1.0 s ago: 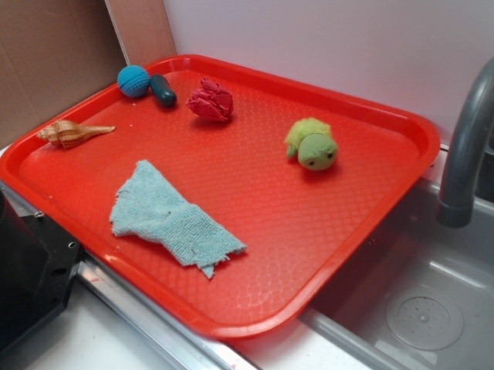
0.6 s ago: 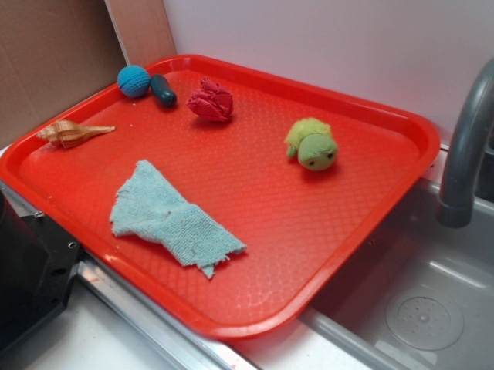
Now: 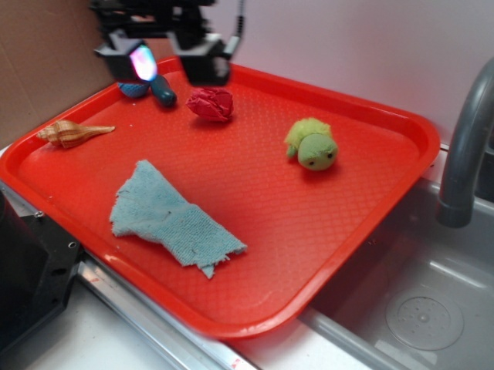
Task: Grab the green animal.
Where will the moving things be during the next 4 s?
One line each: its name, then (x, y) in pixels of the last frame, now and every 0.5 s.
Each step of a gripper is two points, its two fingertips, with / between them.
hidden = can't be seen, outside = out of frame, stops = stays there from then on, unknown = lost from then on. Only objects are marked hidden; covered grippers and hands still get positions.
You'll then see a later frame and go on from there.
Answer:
green plush turtle: (312, 144) (312, 144) (312, 144) (311, 146) (310, 147) (311, 151) (309, 153) (282, 112) (242, 39)
robot's right gripper: (154, 69)/(214, 69) (207, 80)/(268, 75) (232, 87)/(293, 84) (314, 116)/(376, 119) (310, 135)/(370, 144) (301, 113)/(365, 126) (299, 141)/(364, 148) (259, 178)/(312, 182) (239, 61)/(280, 73)

